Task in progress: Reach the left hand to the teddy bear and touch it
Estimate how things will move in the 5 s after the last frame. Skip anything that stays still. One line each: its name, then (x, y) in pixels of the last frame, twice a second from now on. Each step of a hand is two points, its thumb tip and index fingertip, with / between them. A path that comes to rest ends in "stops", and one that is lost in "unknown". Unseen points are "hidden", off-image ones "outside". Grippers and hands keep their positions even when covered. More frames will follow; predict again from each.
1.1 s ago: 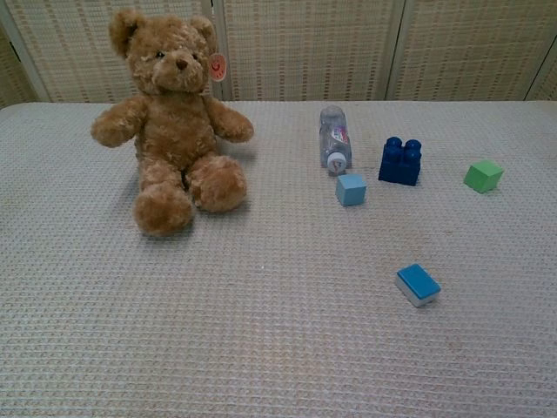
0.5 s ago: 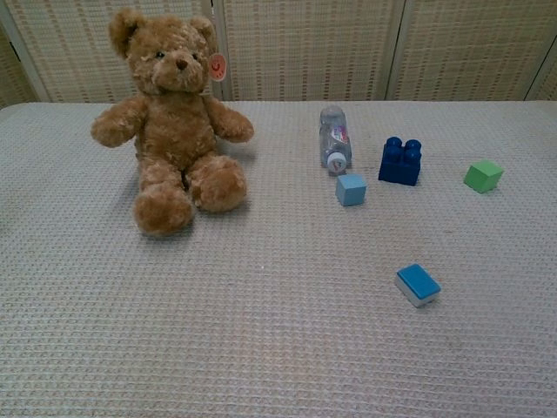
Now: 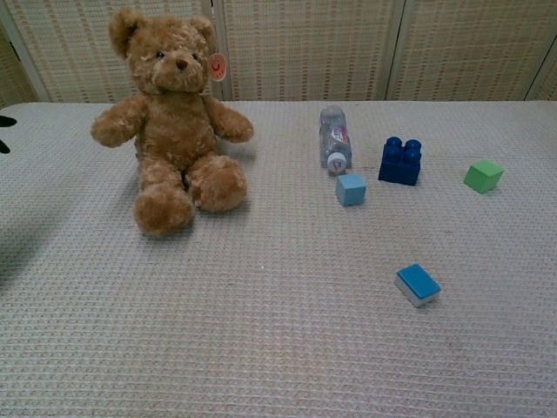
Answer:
left robot hand: (0, 186)/(16, 122) (64, 161)/(71, 98) (83, 160)/(82, 111) (118, 161)/(104, 112) (137, 152)/(120, 106) (139, 152)/(119, 105) (133, 138)/(121, 114) (130, 146)/(118, 122) (131, 156)/(119, 131) (133, 155)/(120, 130) (134, 134)/(122, 108)

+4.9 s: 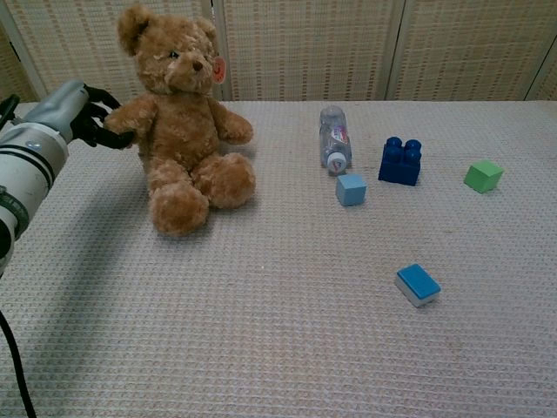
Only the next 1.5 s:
left robot hand: (134, 134)/(122, 108) (134, 133)/(122, 107) (122, 157)/(114, 121) (87, 149)/(92, 77)

